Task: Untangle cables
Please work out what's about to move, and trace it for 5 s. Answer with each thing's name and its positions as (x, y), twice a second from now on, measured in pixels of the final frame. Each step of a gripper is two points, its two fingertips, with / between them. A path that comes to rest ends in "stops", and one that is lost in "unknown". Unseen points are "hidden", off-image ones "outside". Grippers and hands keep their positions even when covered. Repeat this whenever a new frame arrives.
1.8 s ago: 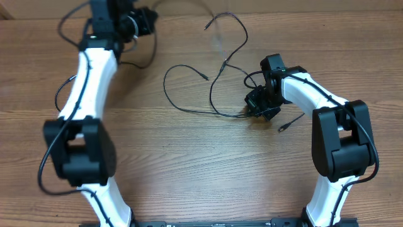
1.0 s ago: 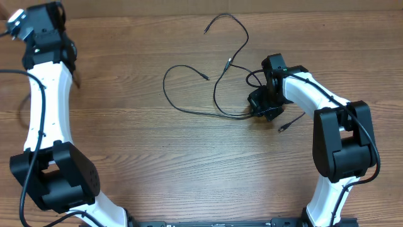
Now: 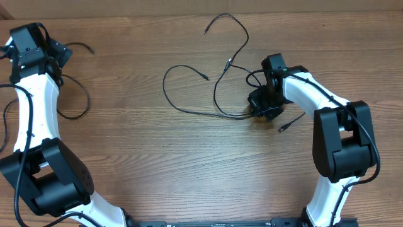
robot's left gripper: (39, 79)/(57, 53) (79, 62)/(96, 39) (121, 47)/(122, 46) (141, 46)/(141, 46) (152, 47)/(152, 46) (154, 50)/(154, 50) (162, 56)/(162, 56) (167, 57)/(170, 56) (166, 58)/(172, 55) stops
robot's right gripper: (254, 115)/(254, 115) (254, 115)/(254, 115) (254, 115)/(254, 115) (254, 115)/(254, 115) (254, 114)/(254, 114) (257, 109)/(257, 109) (249, 109)/(250, 110) (237, 104)/(261, 115) (237, 92)/(263, 103) (257, 89)/(282, 103) (269, 100)/(294, 114)

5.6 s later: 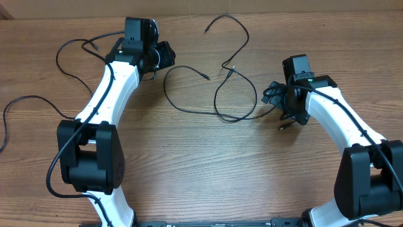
robot's left gripper: (164, 58)/(173, 55) (173, 60)/(182, 56) (180, 61)/(191, 59) (186, 63)/(201, 60) (189, 66)/(215, 62) (212, 69)/(238, 69) (230, 77)/(255, 80) (230, 87)/(250, 90) (233, 94)/(241, 95) (217, 107)/(224, 109) (212, 101)/(222, 103)
robot's right gripper: (269, 100)/(294, 114) (277, 100)/(302, 116) (294, 107)/(315, 127) stops

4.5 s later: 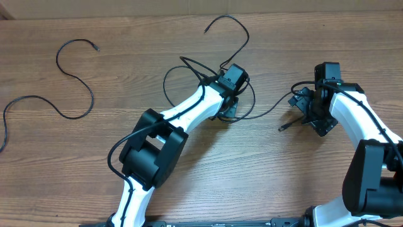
robot's left gripper: (216, 107)/(223, 108) (212, 101)/(222, 103) (209, 114)/(216, 116) (211, 93)/(224, 102) (222, 100)/(225, 114) (225, 107)/(227, 121) (227, 107)/(228, 120) (226, 106)/(228, 117) (227, 106)/(229, 128) (229, 120)/(229, 121) (235, 94)/(235, 94)

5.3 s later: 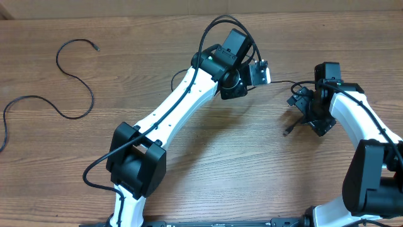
black USB cable: (234, 92) (234, 94) (234, 95) (244, 81) (233, 77) (225, 74) stops
robot's left gripper: (238, 84)/(238, 84) (236, 90)/(236, 90) (235, 93)/(235, 93) (234, 61)/(234, 61) (236, 34)/(236, 34) (228, 35)/(228, 35) (228, 35)/(228, 35) stops
robot's right gripper: (293, 105)/(314, 127) (293, 105)/(313, 126) (285, 103)/(304, 125) (283, 98)/(301, 120) (273, 101)/(292, 121) (269, 97)/(276, 104) (256, 86)/(267, 93) (250, 82)/(265, 92) (250, 90)/(253, 92) (252, 93)/(252, 93) (244, 84)/(259, 93)

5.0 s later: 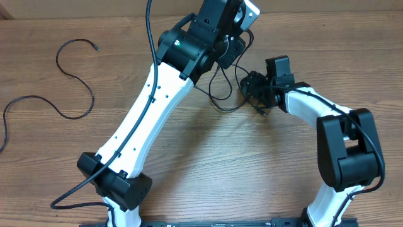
black USB cable: (225, 75) (225, 75) (228, 75) (232, 75) (234, 76) (234, 76) (234, 76) (234, 76) (234, 76) (231, 74) (213, 65)
thin black cable with silver plug: (234, 69) (235, 67) (241, 67) (247, 67) (252, 67) stops
robot's left gripper: (227, 38)/(227, 38) (227, 38)/(227, 38) (229, 39)/(230, 39) (229, 39)/(230, 39) (230, 39)/(230, 39) (230, 37)/(230, 38) (230, 38)/(230, 38) (230, 38)/(230, 38) (230, 38)/(230, 38) (230, 37)/(230, 37) (190, 15)/(190, 15)
robot's right gripper: (244, 84)/(259, 93) (252, 91)/(256, 93) (255, 94)/(255, 94) (275, 100)/(275, 100) (280, 101)/(280, 101) stops

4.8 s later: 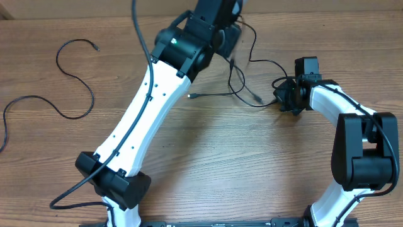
black USB cable: (227, 71) (192, 57) (129, 39) (81, 54) (70, 68) (66, 85) stops
thin black cable with silver plug: (252, 67) (251, 67) (248, 69) (250, 68) (250, 68) (250, 68) (249, 69) (246, 71) (239, 76) (228, 83) (222, 87)
robot's left gripper: (216, 25)/(217, 25) (146, 16)/(146, 15) outside (35, 14)/(35, 14) (39, 47)/(49, 31) (42, 54)/(62, 28) (82, 45)/(106, 24) (115, 38)/(144, 21) (124, 39)/(154, 25) (131, 42)/(161, 29) (132, 42)/(162, 29)
robot's right gripper: (280, 100)/(280, 100) (280, 100)/(280, 100) (280, 100)/(280, 100) (280, 100)/(280, 100) (280, 100)/(280, 100) (280, 100)/(280, 100) (278, 103)/(278, 103) (273, 112)/(273, 112) (254, 117)/(254, 117) (236, 127)/(236, 127) (229, 131)/(229, 131)

